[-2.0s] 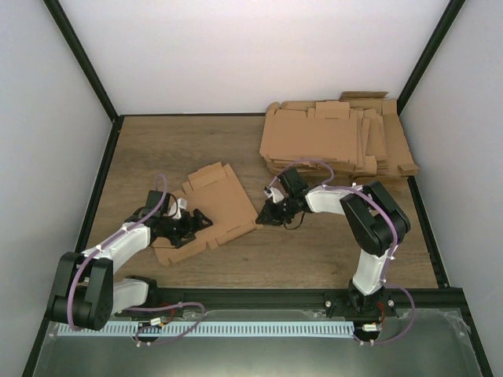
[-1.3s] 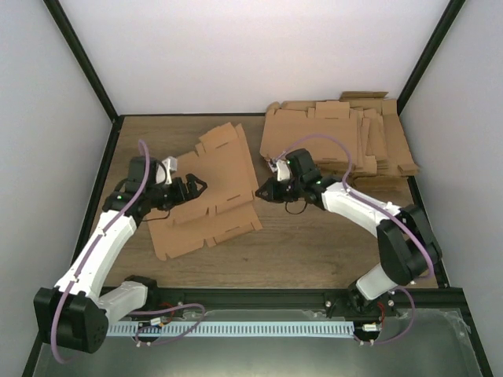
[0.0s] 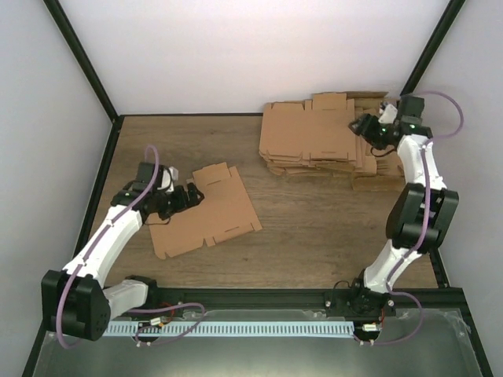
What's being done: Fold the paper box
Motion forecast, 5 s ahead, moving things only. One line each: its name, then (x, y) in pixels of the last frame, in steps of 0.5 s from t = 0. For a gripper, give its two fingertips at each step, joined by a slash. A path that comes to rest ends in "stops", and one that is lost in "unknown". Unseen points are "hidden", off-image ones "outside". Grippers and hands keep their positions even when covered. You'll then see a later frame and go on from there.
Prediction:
brown cardboard box blank: (206, 214) (206, 214) (206, 214) (206, 214) (206, 214) (204, 212) (203, 211) (206, 201) (214, 186) (224, 177) (231, 173)
robot's left gripper: (180, 207)/(203, 197) (159, 214)/(184, 200) (151, 223)/(173, 204) (166, 223)/(187, 206) (173, 229)/(194, 213) (176, 228)/(196, 213) (177, 228)/(197, 213) (175, 218)/(196, 203) (160, 192)/(184, 180) (157, 194)/(182, 182) (165, 214)/(189, 201)
robot's right gripper: (349, 126)/(362, 135) (267, 199)/(281, 202) (267, 222)/(279, 228) (256, 224)/(266, 231) (253, 219)/(261, 225) (253, 220)/(257, 223) (249, 224)/(252, 226) (252, 219)/(252, 219) (258, 203)/(259, 203) (268, 199)/(268, 199) (273, 195)/(274, 195)

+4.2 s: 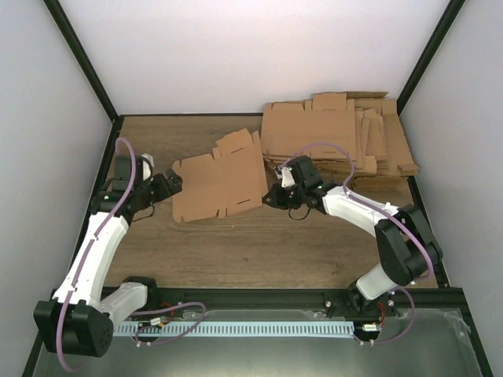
brown cardboard box blank: (219, 179) (229, 175) (233, 171) (233, 173) (233, 177) (233, 179) (233, 179) (233, 179) (232, 179) (229, 177) (235, 167)
robot's left gripper: (156, 192)/(181, 180) (161, 209)/(186, 196) (170, 219)/(192, 205) (175, 227)/(196, 212) (178, 230)/(198, 215) (179, 230)/(198, 215) (176, 227)/(196, 212) (170, 220)/(191, 205) (169, 212)/(190, 197) (165, 207)/(187, 193) (165, 192)/(188, 181)
robot's right gripper: (264, 200)/(264, 200) (271, 198)/(271, 198) (275, 193)/(276, 193) (279, 194)/(280, 194) (276, 195)/(286, 196) (274, 193)/(297, 195) (276, 191)/(297, 194) (273, 198)/(290, 201) (270, 193)/(283, 197) (273, 190)/(273, 190) (281, 175)/(281, 175)

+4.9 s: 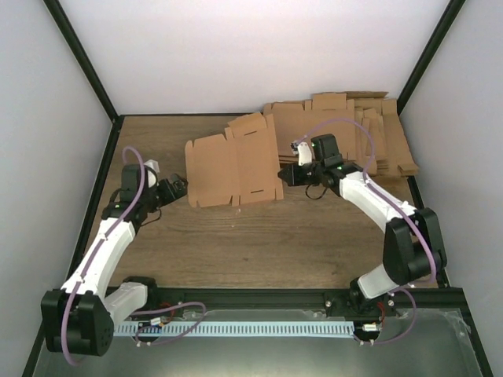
brown cardboard box blank: (234, 165) (243, 178) (243, 184) (241, 192) (235, 195) (221, 192) (222, 200) (243, 219) (238, 229) (233, 238) (231, 247)
robot's left gripper: (164, 193)/(187, 182) (181, 193)/(199, 184) (194, 195)/(203, 190) (194, 194)/(196, 192) (193, 207)/(198, 204) (163, 181)/(185, 170) (148, 151)/(176, 143) (166, 152)/(191, 148) (177, 160)/(201, 157) (188, 169)/(210, 166) (202, 188)/(222, 191)
robot's right gripper: (280, 175)/(280, 175) (289, 187)/(289, 187) (289, 194)/(289, 194) (285, 199)/(289, 199) (282, 198)/(282, 198) (261, 191)/(261, 191) (269, 172)/(269, 172) (275, 182)/(275, 182) (254, 188)/(254, 188) (249, 191)/(249, 191) (246, 197)/(246, 196)

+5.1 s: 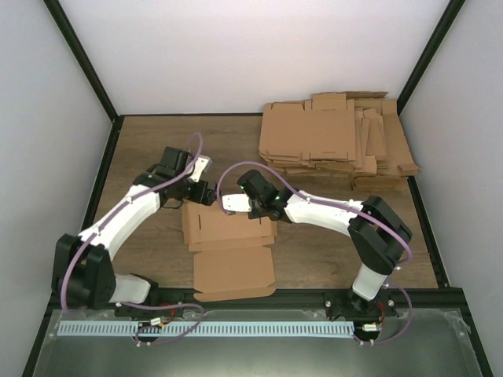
brown cardboard box blank: (231, 248) (232, 251) (231, 253) (240, 252) (240, 247) (244, 243) (247, 244) (250, 246) (251, 246) (254, 243) (256, 237)
robot's left gripper: (200, 186)/(220, 194) (207, 192)/(220, 208) (215, 197)/(222, 208) (222, 206)/(222, 206) (219, 201)/(219, 201) (222, 199)/(223, 200) (224, 201)/(225, 203) (227, 202)/(227, 203) (227, 202)/(227, 204) (229, 198)/(240, 217) (215, 170)/(239, 178)
robot's right gripper: (246, 197)/(246, 197) (246, 200)/(246, 200) (242, 200)/(242, 200) (243, 200)/(242, 197) (244, 195)/(247, 185) (258, 185)/(282, 179) (254, 180)/(266, 192) (247, 183)/(256, 197) (244, 185)/(249, 194) (246, 188)/(246, 188) (246, 199)/(246, 199)

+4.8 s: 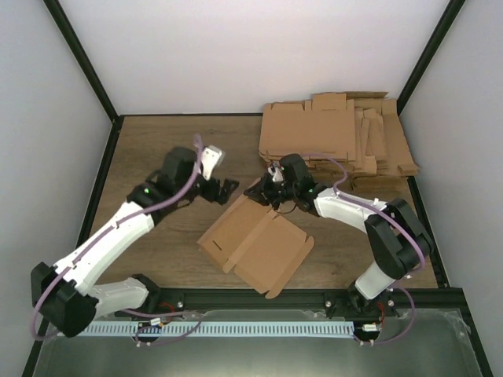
brown cardboard box blank: (255, 240) (257, 232) (258, 238) (258, 242) (259, 245) (259, 246) stops
robot's left gripper: (214, 170)/(239, 184) (219, 187)/(239, 192) (218, 205)/(238, 208) (225, 211)/(242, 215) (232, 213)/(245, 217) (235, 214)/(247, 219) (235, 214)/(248, 219) stops
robot's right gripper: (245, 193)/(245, 194) (245, 190)/(245, 190) (250, 196)/(250, 196) (251, 201)/(251, 201) (251, 202)/(252, 202) (254, 203)/(257, 204) (260, 201)/(271, 201) (267, 185)/(272, 185) (269, 189)/(272, 189) (269, 198)/(272, 197) (266, 201)/(268, 201)

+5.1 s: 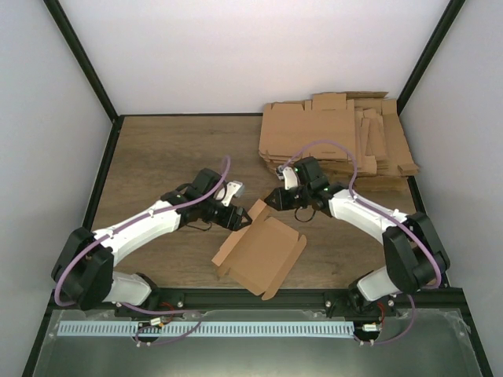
robot's right gripper: (265, 202)/(267, 202) (267, 207)/(269, 207) (276, 199)/(280, 199) (270, 198)/(276, 196) (265, 201)/(272, 198) (265, 201)/(272, 198) (265, 201)/(273, 198) (265, 200)/(273, 197) (267, 195)/(276, 193) (264, 201)/(271, 199) (262, 204)/(267, 203)

